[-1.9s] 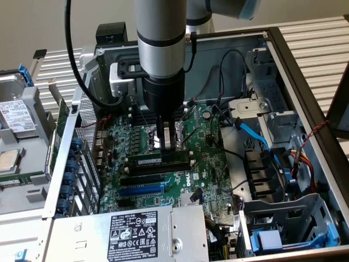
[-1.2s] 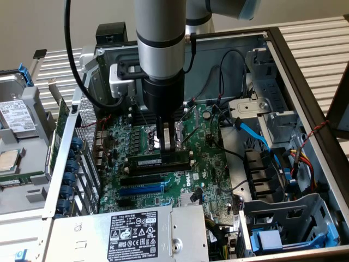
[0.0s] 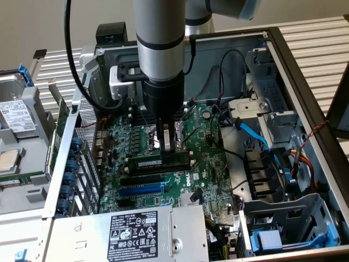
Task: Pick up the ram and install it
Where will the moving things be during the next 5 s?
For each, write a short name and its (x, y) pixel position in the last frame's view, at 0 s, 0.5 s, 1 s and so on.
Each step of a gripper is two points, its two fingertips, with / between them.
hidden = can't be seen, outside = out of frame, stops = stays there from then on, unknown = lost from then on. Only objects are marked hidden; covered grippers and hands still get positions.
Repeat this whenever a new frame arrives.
black robot gripper: (168, 164)/(168, 160) (168, 165)/(168, 160) (168, 166)/(167, 160) (167, 166)/(167, 159) (167, 161)/(166, 155) (166, 159)/(166, 153) (166, 158)/(165, 152) (165, 158)/(165, 152) stops

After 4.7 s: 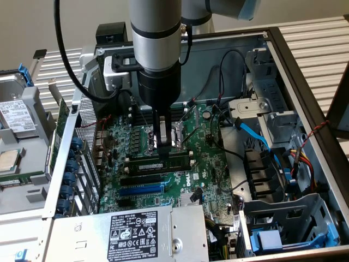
black robot gripper: (164, 157)/(164, 151) (162, 157)/(161, 151) (160, 157)/(159, 151) (159, 157)/(159, 151) (159, 156)/(158, 152) (159, 156)/(158, 152) (159, 156)/(158, 153) (159, 157)/(158, 154) stops

